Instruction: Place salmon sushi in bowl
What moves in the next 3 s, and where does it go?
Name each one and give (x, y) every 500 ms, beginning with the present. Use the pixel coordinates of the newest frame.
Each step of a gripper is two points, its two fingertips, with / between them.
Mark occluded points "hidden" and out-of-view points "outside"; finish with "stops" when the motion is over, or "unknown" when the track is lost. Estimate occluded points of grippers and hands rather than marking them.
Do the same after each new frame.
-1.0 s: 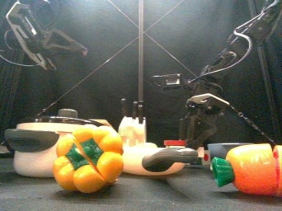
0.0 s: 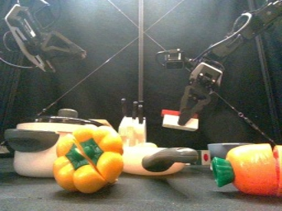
salmon sushi toy: (180, 120) (193, 120) (210, 127) (221, 134) (228, 139) (229, 140) hidden
right gripper: (181, 125)/(181, 120) (194, 125)/(193, 121) (210, 132)/(208, 129) (222, 139)/(219, 136) (229, 144)/(226, 141) (232, 144)/(226, 142) (235, 144)/(225, 142)

